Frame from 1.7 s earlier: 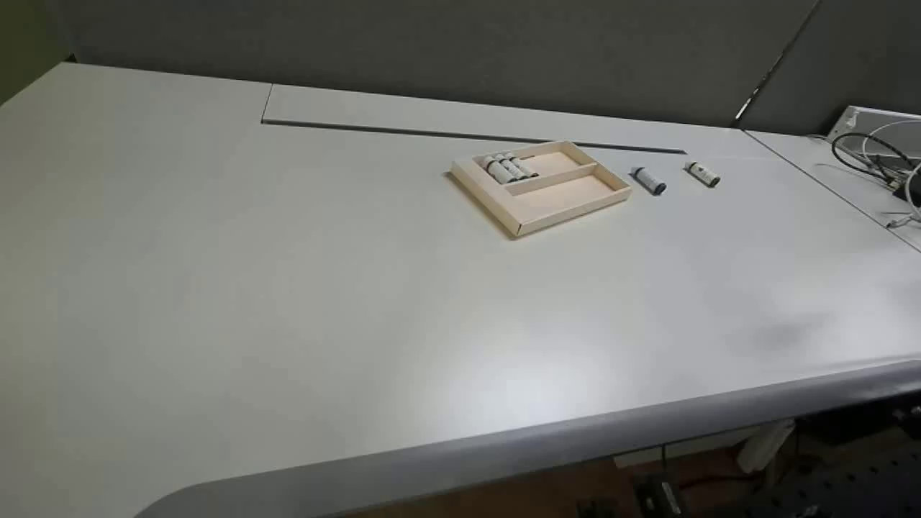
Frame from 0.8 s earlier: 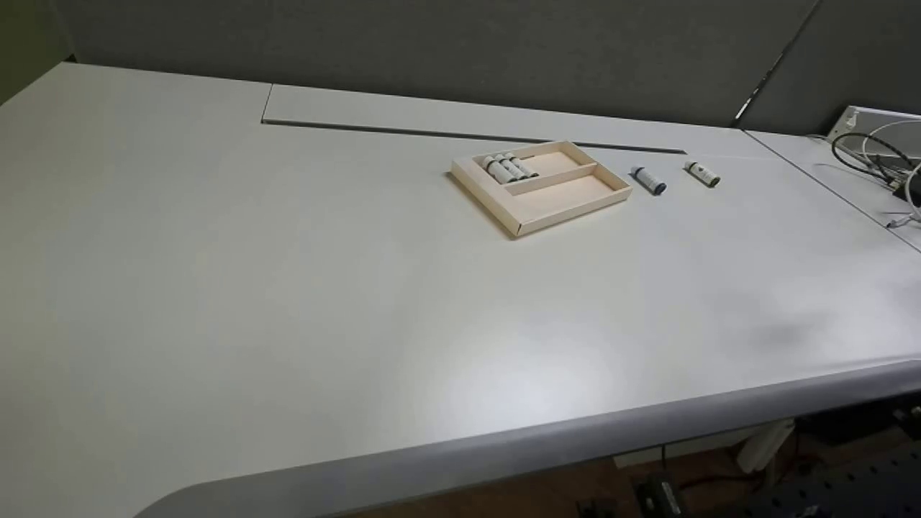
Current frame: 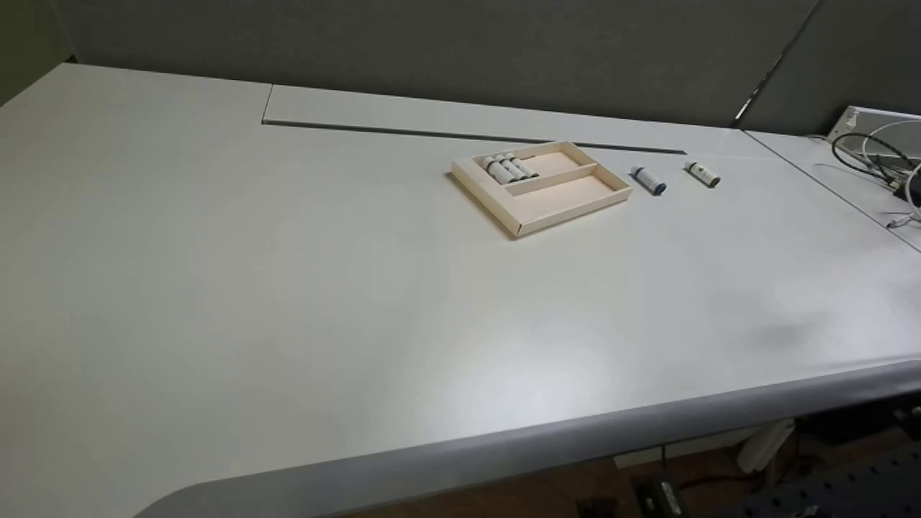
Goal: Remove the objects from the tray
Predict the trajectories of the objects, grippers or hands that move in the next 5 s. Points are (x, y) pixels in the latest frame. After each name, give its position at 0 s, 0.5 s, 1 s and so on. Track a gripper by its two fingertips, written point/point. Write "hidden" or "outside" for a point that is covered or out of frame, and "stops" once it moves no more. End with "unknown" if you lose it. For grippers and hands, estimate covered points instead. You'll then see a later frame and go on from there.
gripper: outside outside outside outside (708, 4)/outside (610, 72)/(575, 71) (551, 108)/(517, 115) (550, 140)/(518, 149) (549, 141)/(518, 151) (551, 155)/(520, 166) (549, 162)/(519, 173)

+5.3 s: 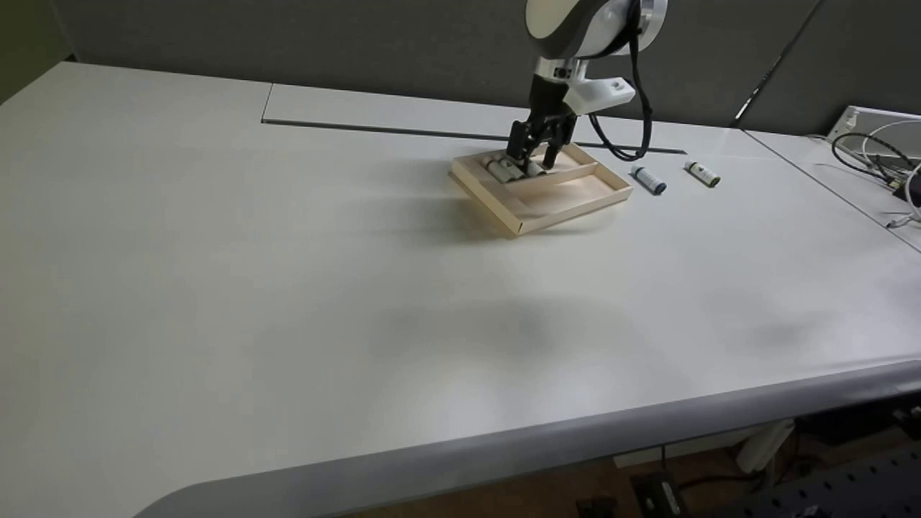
white tube with dark cap: (530, 167) (546, 164) (570, 160) (616, 158) (666, 183) (671, 185) (673, 185) stops
white tube with dark cap: (509, 168) (516, 168) (527, 168) stops
white tube with blue cap: (649, 180) (649, 180) (649, 180) (651, 180) (673, 181) (705, 183) (717, 184) stops
gripper: (546, 166)/(521, 175) (545, 164)/(536, 168) (569, 161)/(560, 163) (616, 160)/(606, 161) (663, 183)/(653, 184) (674, 183)/(662, 185) (683, 165)/(654, 169) (635, 122)/(604, 125) (565, 153)/(536, 158) (551, 166)/(523, 172) (553, 161)/(525, 167)

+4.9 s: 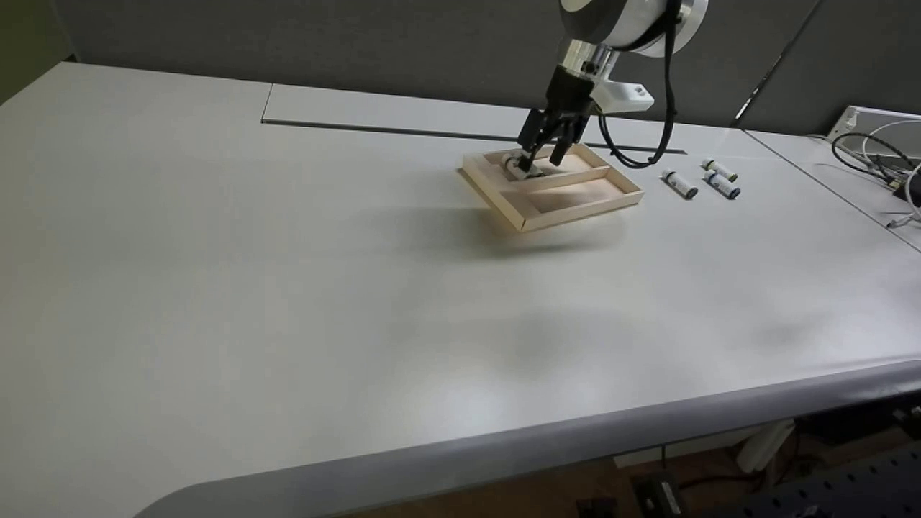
white tube with dark cap: (528, 168) (528, 167) (532, 165) (545, 164) (565, 157) (610, 153) (658, 170) (673, 179) (677, 184) stops
gripper: (552, 163)/(524, 169) (557, 161)/(530, 167) (558, 170)/(534, 176) (554, 171)/(544, 173) (568, 167)/(560, 168) (613, 155)/(604, 155) (665, 176)/(656, 177) (686, 188)/(677, 189) (684, 192)/(674, 193) (692, 178)/(665, 181) (659, 130)/(626, 135)

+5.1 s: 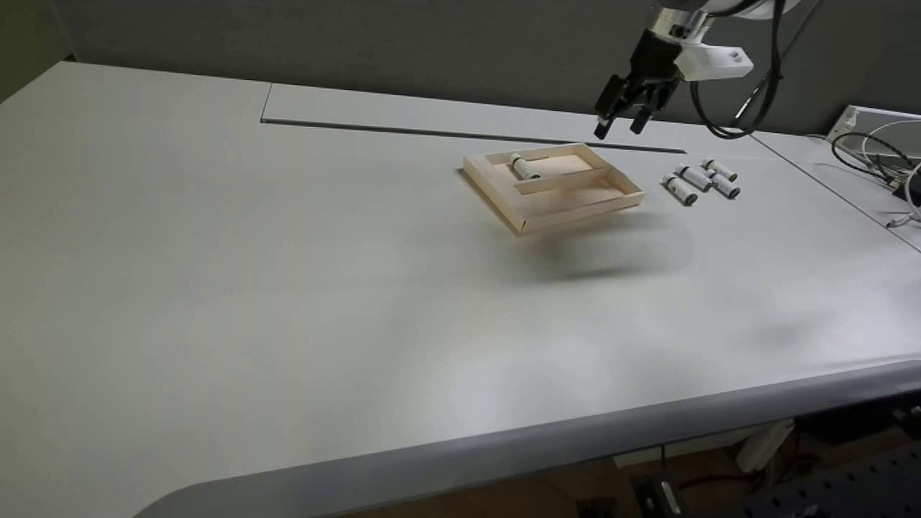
white tube with brown cap: (524, 168) (524, 168) (527, 167) (540, 158) (579, 141) (638, 152) (671, 166) (703, 179) (718, 188) (719, 193) (719, 198)
gripper: (634, 131)/(601, 136) (562, 155)/(531, 162) (543, 171)/(525, 176) (542, 167)/(534, 169) (579, 138)/(570, 139) (649, 157)/(639, 158) (696, 165)/(687, 168) (711, 177)/(702, 180) (721, 196)/(712, 197) (730, 194)/(709, 197) (754, 147)/(719, 151)

